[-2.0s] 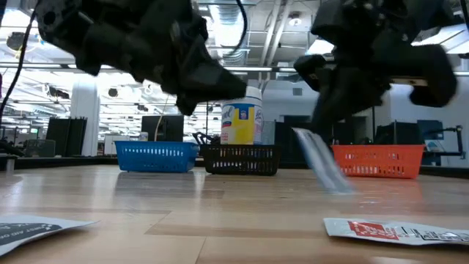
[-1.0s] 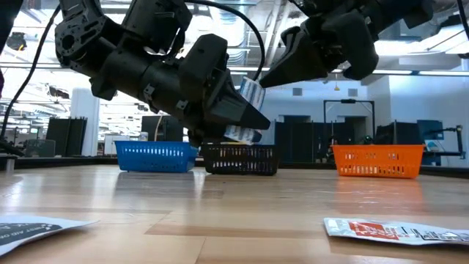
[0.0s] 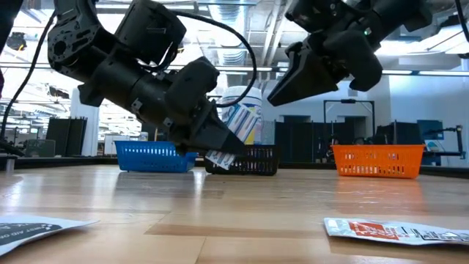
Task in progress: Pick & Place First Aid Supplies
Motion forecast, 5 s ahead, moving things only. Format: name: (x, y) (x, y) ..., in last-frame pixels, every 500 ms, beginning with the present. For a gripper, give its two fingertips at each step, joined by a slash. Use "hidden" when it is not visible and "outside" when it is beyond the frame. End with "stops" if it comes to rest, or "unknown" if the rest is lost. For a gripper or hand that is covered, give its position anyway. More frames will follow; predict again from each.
blue and white bandage packet: (232, 137) (202, 102) (169, 105) hidden hidden hidden hidden hidden hidden hidden hidden
robot's left gripper: (248, 152)/(248, 152) (201, 98)/(201, 98) (171, 119)/(173, 121) (180, 116)/(184, 119) (172, 130)/(176, 133) (175, 152)/(178, 153) (192, 103)/(194, 102) (222, 87)/(222, 84) (266, 88)/(263, 79) (258, 4)/outside outside
robot's right gripper: (272, 103)/(270, 100) (276, 113)/(273, 112) (276, 113)/(273, 112) (276, 112)/(273, 112) (274, 110)/(271, 109) (274, 110)/(271, 109) (279, 108)/(273, 109) (442, 85)/(397, 99) outside/(412, 77) outside/(428, 84) (453, 183)/(386, 179)

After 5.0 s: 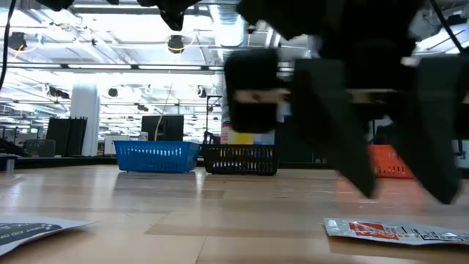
red and white ointment sachet: (400, 231) (343, 208) (302, 186) (299, 182) (299, 182) (299, 182) (303, 182) (308, 182) (314, 182) stops
robot's right gripper: (453, 183)/(386, 179) (337, 216)/(301, 209) (301, 174)/(287, 171) (350, 116)/(336, 118) (325, 121)/(317, 123) (296, 155)/(286, 154) (292, 178)/(286, 177) (300, 194)/(296, 192) (299, 184)/(299, 184) (308, 173)/(305, 171) (309, 177)/(309, 178)

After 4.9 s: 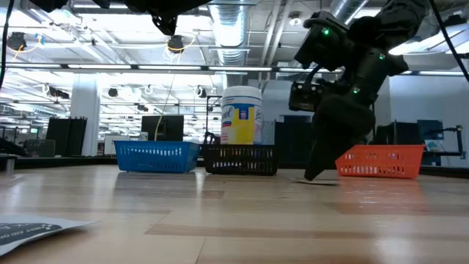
red and white ointment sachet: (317, 182) (318, 182) (311, 181) (315, 181) (329, 182) (330, 180) (329, 177) (328, 170) (328, 128) (294, 127) (280, 119)
robot's left gripper: outside outside outside outside outside outside outside outside (224, 3)/outside (256, 102)/(261, 94) (257, 111)/(263, 105)
robot's right gripper: (307, 179)/(307, 178) (310, 180)/(311, 181) (311, 194)/(310, 193) (320, 164)/(320, 164) (346, 165)/(344, 165) (352, 191)/(341, 187) (347, 194)/(339, 190) (343, 183)/(342, 183) (333, 132)/(333, 131) (297, 133)/(297, 132) (283, 124)/(283, 123)

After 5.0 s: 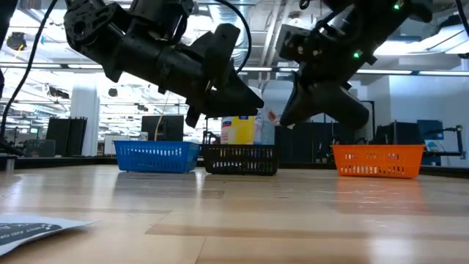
red and white ointment sachet: (279, 119) (271, 120) (267, 121) (267, 123) (269, 119) (272, 114) (272, 111) (273, 111) (278, 109) (292, 104) (284, 101)
robot's left gripper: (257, 111)/(263, 105) (256, 113)/(261, 107) (256, 116)/(256, 116) (256, 116)/(256, 116) (258, 111)/(258, 111) (260, 106)/(260, 106) (261, 101)/(262, 101) stops
robot's right gripper: (283, 123)/(283, 123) (275, 124)/(275, 124) (271, 122)/(271, 122) (282, 125)/(281, 118) (293, 72)/(289, 76) (274, 103)/(271, 107) (278, 111)/(276, 114) (282, 117)/(282, 117) (288, 105)/(288, 106) (303, 103)/(303, 103) (291, 95)/(291, 95)

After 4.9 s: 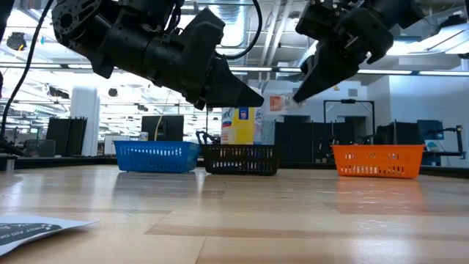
red and white ointment sachet: (285, 102) (282, 97) (278, 92) (274, 86) (274, 80) (275, 75) stops
robot's left gripper: (262, 102)/(263, 102) (260, 104)/(265, 101) (261, 103)/(265, 100) (267, 86)/(269, 84) (269, 83)/(269, 83) (272, 71)/(272, 70) stops
robot's right gripper: (296, 100)/(296, 100) (291, 94)/(291, 94) (287, 89)/(287, 89) (284, 85)/(284, 85) (282, 79)/(280, 82) (269, 77)/(267, 80) (277, 90)/(277, 90) (294, 109)/(294, 109) (286, 105)/(285, 106) (283, 93)/(282, 94) (279, 82)/(277, 84)

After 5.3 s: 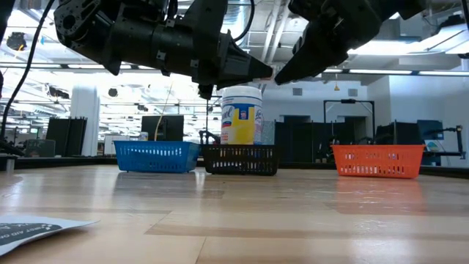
red and white ointment sachet: (276, 73) (298, 100) (333, 125) hidden hidden hidden hidden hidden hidden hidden hidden
robot's right gripper: (277, 81)/(276, 82) (287, 96)/(286, 96) (341, 123)/(341, 123) (368, 145)/(369, 143) (387, 144)/(387, 141) (387, 122)/(384, 118) (444, 30)/(430, 34) (438, 15)/(424, 20) (402, 64)/(390, 67) outside/(450, 76) outside

